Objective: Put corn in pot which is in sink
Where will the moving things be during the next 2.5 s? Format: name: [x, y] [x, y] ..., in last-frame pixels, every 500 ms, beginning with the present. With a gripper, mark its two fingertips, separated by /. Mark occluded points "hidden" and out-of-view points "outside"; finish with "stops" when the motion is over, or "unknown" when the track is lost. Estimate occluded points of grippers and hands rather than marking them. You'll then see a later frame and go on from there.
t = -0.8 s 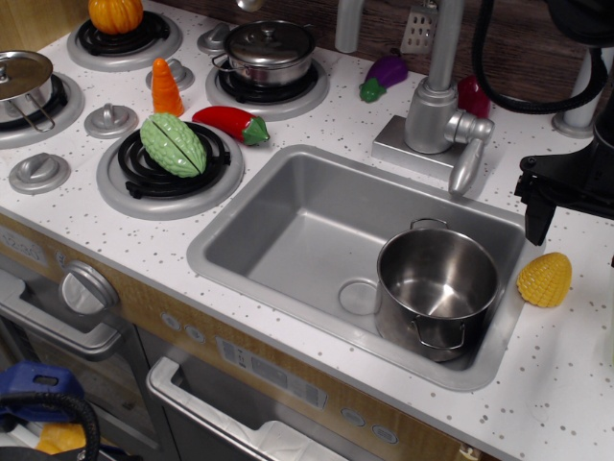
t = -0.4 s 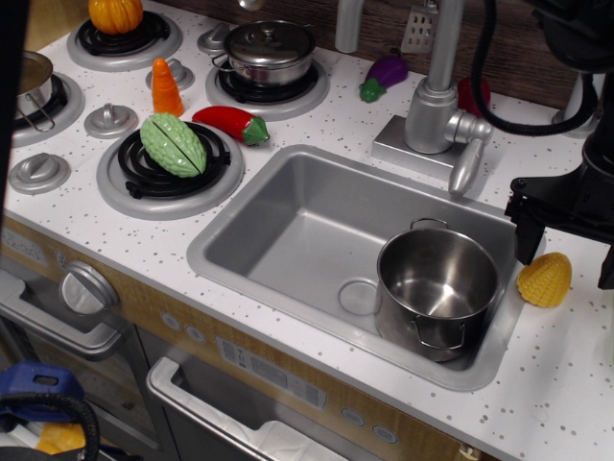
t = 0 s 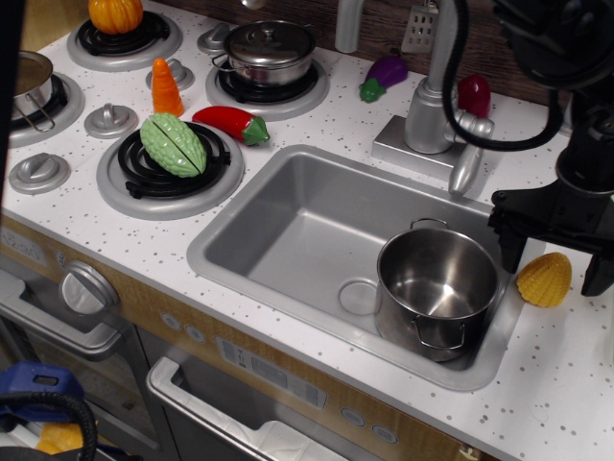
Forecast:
yellow toy corn: [545, 280] [539, 280] [513, 279] [463, 271] [436, 286] [409, 301]
black robot gripper: [509, 272]/[590, 296] [501, 277]/[571, 298] [486, 277]/[545, 299] [434, 266]/[490, 292] [414, 266]/[474, 294] [394, 266]/[459, 296]

